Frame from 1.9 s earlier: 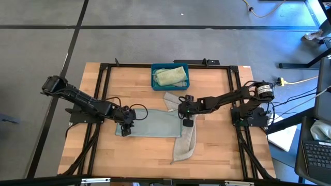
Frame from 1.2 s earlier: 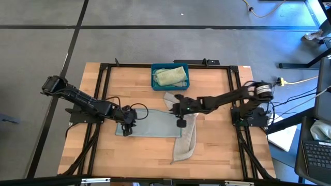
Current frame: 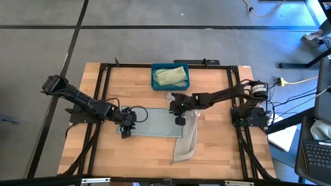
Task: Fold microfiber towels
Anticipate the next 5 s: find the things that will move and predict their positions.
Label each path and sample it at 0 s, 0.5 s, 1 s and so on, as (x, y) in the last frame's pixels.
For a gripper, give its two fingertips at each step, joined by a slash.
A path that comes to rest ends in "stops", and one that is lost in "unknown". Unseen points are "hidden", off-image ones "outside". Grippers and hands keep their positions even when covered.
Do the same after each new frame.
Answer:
robot's left gripper: (135, 126)/(135, 128) (137, 130)/(137, 133) (138, 130)/(137, 133) (138, 130)/(137, 133) (138, 130)/(137, 133) (138, 130)/(138, 133) (138, 130)/(138, 133) (138, 130)/(138, 133) (140, 131)/(139, 134) (143, 131)/(142, 134) (142, 129)/(141, 132)
robot's right gripper: (169, 113)/(169, 111) (171, 130)/(170, 125) (179, 139)/(178, 132) (181, 136)/(180, 130) (181, 135)/(180, 133) (182, 135)/(181, 133) (183, 136)/(182, 130) (183, 133)/(183, 132) (177, 131)/(177, 131) (167, 124)/(167, 124) (158, 126)/(157, 125)

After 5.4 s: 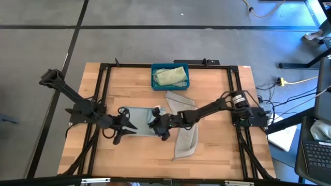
light blue microfiber towel: (144, 121) (139, 121) stops
robot's left gripper: (137, 130)/(137, 133) (134, 136)/(132, 140) (127, 142)/(125, 146) (128, 134)/(127, 137) (132, 122)/(134, 125) (132, 125)/(134, 128) (130, 119)/(133, 121) (131, 117)/(134, 119) (132, 114)/(135, 117) (133, 116)/(135, 118) (135, 124)/(135, 124)
robot's right gripper: (149, 125)/(148, 124) (136, 119)/(136, 118) (130, 116)/(130, 115) (129, 116)/(129, 115) (129, 116)/(129, 115) (131, 117)/(131, 116) (131, 116)/(131, 115) (132, 115)/(132, 114) (132, 115)/(132, 114) (132, 117)/(132, 116) (133, 112)/(133, 110)

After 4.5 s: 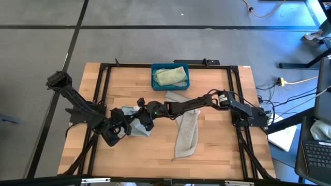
light blue microfiber towel: (136, 121) (136, 121) (137, 121) (137, 121) (136, 122) (135, 123) (135, 123) (135, 124) (136, 126) (136, 129) (137, 130)
robot's left gripper: (133, 116)/(135, 118) (135, 124)/(135, 124) (138, 130)/(138, 130) (139, 135)/(139, 135) (139, 136)/(139, 136) (138, 137)/(138, 137) (138, 137)/(138, 137) (138, 140)/(138, 140) (135, 144)/(135, 144) (133, 147)/(133, 147) (133, 149)/(133, 149)
robot's right gripper: (132, 117)/(132, 116) (133, 112)/(133, 110) (139, 110)/(137, 105) (135, 115)/(133, 110) (138, 118)/(136, 113) (139, 120)/(137, 116) (134, 124)/(132, 119) (132, 126)/(129, 121) (137, 124)/(135, 120) (138, 130)/(135, 126) (136, 129)/(134, 125)

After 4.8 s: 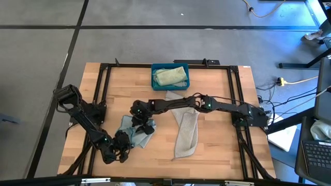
light blue microfiber towel: (137, 131) (138, 130) (139, 132) (138, 138) (136, 140) (138, 137) (138, 135) stops
robot's left gripper: (133, 147)/(133, 147) (133, 148)/(133, 148) (132, 143)/(132, 144) (127, 158)/(127, 159) (126, 161)/(126, 161) (132, 150)/(132, 151) (131, 150)/(131, 151) (130, 154)/(130, 154) (132, 151)/(132, 151) (134, 150)/(134, 150) (136, 149)/(136, 149)
robot's right gripper: (136, 132)/(133, 127) (141, 124)/(140, 120) (146, 132)/(145, 128) (143, 135)/(143, 131) (141, 133)/(139, 130) (142, 129)/(140, 126) (143, 124)/(141, 120) (140, 138)/(136, 134) (135, 146)/(127, 139) (138, 149)/(130, 143) (136, 149)/(128, 144)

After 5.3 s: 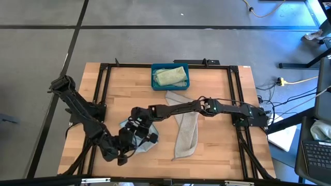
robot's right gripper: (138, 148)/(130, 143) (137, 147)/(132, 144) (134, 136)/(133, 135) (138, 142)/(131, 138) (137, 144)/(130, 141) (137, 139)/(135, 138) (140, 134)/(139, 134) (142, 125)/(142, 125) (141, 145)/(135, 143) (136, 145)/(131, 143) (138, 146)/(133, 144)

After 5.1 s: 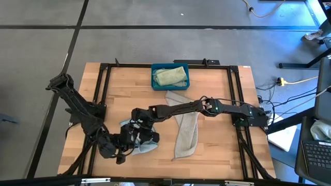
robot's left gripper: (139, 146)/(139, 146) (139, 147)/(139, 147) (136, 148)/(136, 148) (133, 144)/(133, 144) (129, 139)/(129, 139) (126, 138)/(126, 138) (121, 133)/(121, 133) (121, 130)/(121, 130) (121, 126)/(122, 127) stops
robot's right gripper: (138, 146)/(133, 144) (137, 142)/(135, 141) (137, 135)/(137, 135) (141, 127)/(141, 127) (147, 123)/(147, 123) (139, 118)/(139, 118) (140, 119)/(140, 119) (139, 115)/(138, 114) (143, 125)/(140, 120) (144, 118)/(142, 115) (144, 121)/(142, 118)

